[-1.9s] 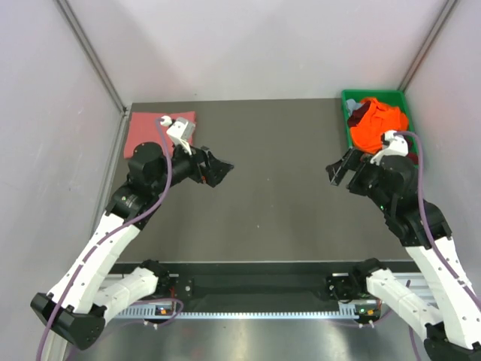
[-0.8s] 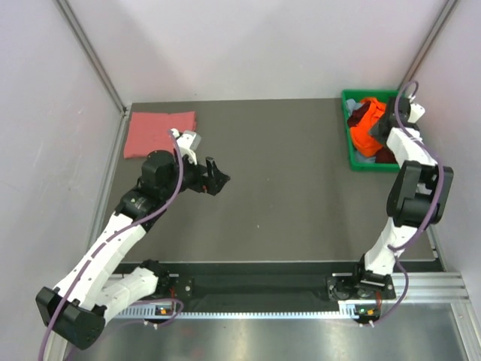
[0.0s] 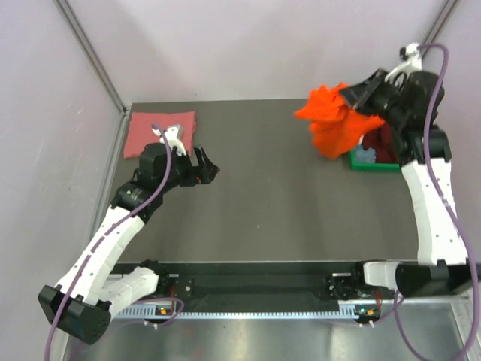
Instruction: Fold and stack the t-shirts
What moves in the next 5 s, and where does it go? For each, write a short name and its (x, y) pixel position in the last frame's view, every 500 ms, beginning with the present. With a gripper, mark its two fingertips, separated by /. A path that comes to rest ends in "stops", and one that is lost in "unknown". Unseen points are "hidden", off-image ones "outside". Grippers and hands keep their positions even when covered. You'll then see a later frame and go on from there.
orange t-shirt: (338, 121) (297, 199) (297, 200) (297, 200) (297, 200) (297, 200) (297, 198) (293, 180) (284, 173) (275, 167) (267, 156)
robot's left gripper: (196, 171)/(218, 169) (201, 183)/(220, 179) (250, 194)/(264, 195) (286, 207)/(297, 211) (278, 230)/(290, 235) (289, 237)/(291, 238) (287, 226)/(287, 226) (238, 160)/(238, 160) (169, 112)/(169, 112) (173, 139)/(173, 139) (166, 107)/(166, 107)
robot's right gripper: (343, 90)/(343, 90) (302, 206)/(310, 209) (333, 178)/(340, 182) (337, 183)/(343, 188) (334, 176)/(340, 181) (332, 178)/(339, 184) (329, 178)/(336, 183) (347, 155)/(347, 155) (409, 113)/(409, 113) (394, 125)/(394, 125) (372, 101)/(372, 101)

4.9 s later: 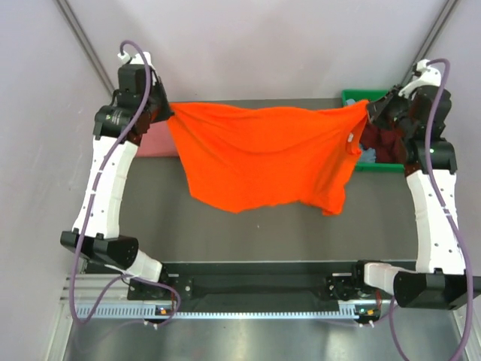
orange t-shirt: (266, 153) (272, 175) (274, 182) (275, 188) (275, 188) (275, 187) (278, 185) (280, 184) (282, 183) stops
robot's left gripper: (167, 109)/(167, 109) (185, 190)/(185, 190) (185, 206)/(199, 200) (197, 199)/(210, 194) (197, 198)/(210, 193) (196, 199)/(208, 195) (191, 206)/(203, 205) (222, 227)/(226, 229) (216, 233)/(222, 236) (213, 237)/(219, 240) (216, 212)/(216, 212)
robot's right gripper: (369, 105)/(369, 105) (359, 179)/(359, 179) (343, 193)/(350, 197) (320, 171)/(325, 172) (315, 170)/(320, 170) (319, 168)/(319, 168) (345, 140)/(345, 140) (344, 143)/(344, 143) (346, 143)/(346, 143) (350, 143)/(350, 143) (353, 139)/(353, 139)

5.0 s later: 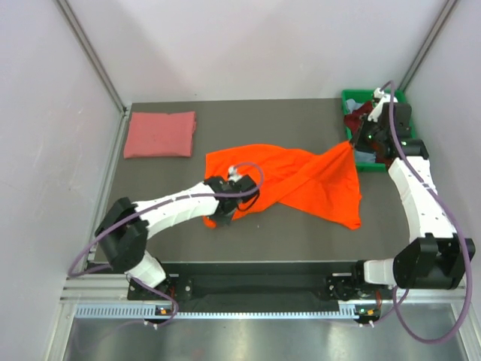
orange t-shirt: (283, 182) (283, 148) (281, 156) (281, 160) (342, 205) (378, 229) (373, 226) (366, 223) (366, 221) (356, 219) (333, 213)
robot's left gripper: (215, 220)/(215, 220) (148, 109)/(148, 109) (144, 111)/(144, 111) (182, 99)/(182, 99) (113, 116)/(113, 116) (166, 119)/(166, 119) (266, 208)/(271, 210) (295, 245)/(299, 250) (308, 258)/(313, 263) (310, 254)/(310, 254) (273, 193)/(273, 193)
robot's right gripper: (352, 141)/(352, 141) (417, 96)/(417, 96) (411, 87)/(411, 87) (395, 73)/(395, 73) outside outside (397, 137)/(397, 137) (401, 132)/(401, 132) (399, 126)/(399, 126) (393, 123)/(393, 123) (373, 126)/(373, 126)

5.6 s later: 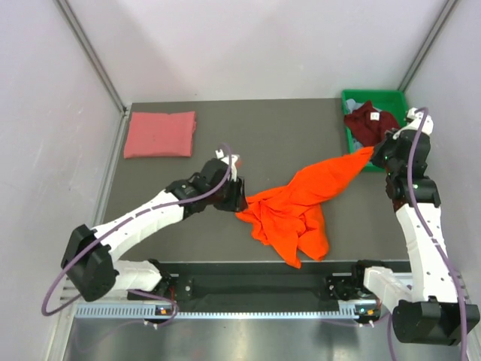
orange t-shirt: (302, 206) (298, 201) (293, 195) (279, 173) (272, 185) (271, 187) (271, 187) (270, 185) (269, 183) (278, 152) (313, 181)
robot's left gripper: (237, 206)/(248, 208) (222, 204)/(234, 204) (236, 204)/(239, 204) (225, 144)/(225, 144) (216, 227)/(226, 228) (220, 203)/(229, 205) (218, 203)/(227, 206) (217, 206)/(224, 209) (218, 209)/(218, 209) (201, 142)/(201, 142) (107, 124)/(107, 124)
robot's right gripper: (377, 147)/(377, 147) (367, 142)/(367, 142) (356, 129)/(356, 129) (363, 72)/(363, 72) (363, 161)/(363, 161) (362, 153)/(362, 153) (355, 148)/(355, 148) (354, 147)/(354, 147) (354, 147)/(354, 147) (381, 101)/(381, 101) outside

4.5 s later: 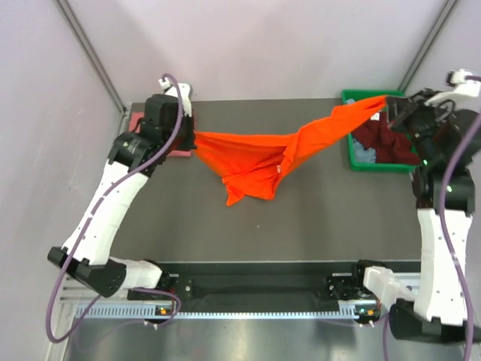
orange t-shirt: (279, 149) (315, 183) (268, 205) (304, 227) (283, 186) (255, 174) (253, 170) (255, 162) (253, 104) (288, 102) (282, 176)
robot's left gripper: (193, 137)/(193, 137) (101, 125)/(101, 125) (118, 140)/(118, 140) (110, 145)/(110, 145) (180, 115)/(180, 115) (173, 130)/(173, 130) (170, 121)/(170, 121) (174, 120)/(174, 120) (151, 80)/(151, 80) (95, 77)/(95, 77) (118, 99)/(118, 99)
robot's right gripper: (390, 96)/(390, 96) outside outside outside (373, 81)/(373, 81) (307, 86)/(307, 86) (305, 77)/(305, 77) (316, 68)/(316, 68) (348, 37)/(348, 37) outside outside

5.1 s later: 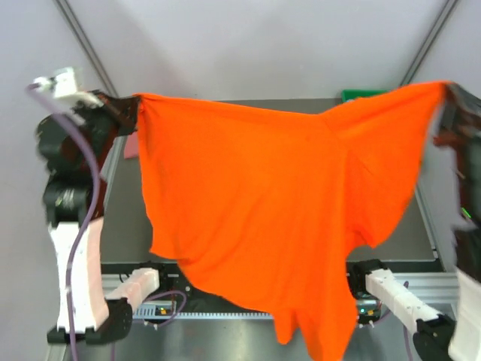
orange t-shirt: (280, 197) (247, 198) (245, 178) (243, 178) (243, 186) (242, 191) (242, 195) (242, 195) (242, 195) (249, 195) (263, 196)
robot's left gripper: (137, 96)/(137, 96) (170, 138)/(170, 138) (172, 114)/(172, 114) (174, 115)/(174, 115) (169, 129)/(169, 129) (163, 144)/(163, 144) (160, 161)/(161, 161) (150, 162)/(159, 161) (156, 176)/(165, 174) (176, 197)/(183, 194) (187, 192)/(194, 189)
robot's right gripper: (449, 79)/(449, 79) (314, 109)/(314, 109) (310, 84)/(310, 84) (311, 111)/(311, 111) (315, 137)/(315, 137) (316, 159)/(316, 159) (314, 176)/(314, 176) (312, 182)/(319, 183) (317, 207)/(326, 211) (322, 212)/(322, 212) (350, 213)/(350, 213)

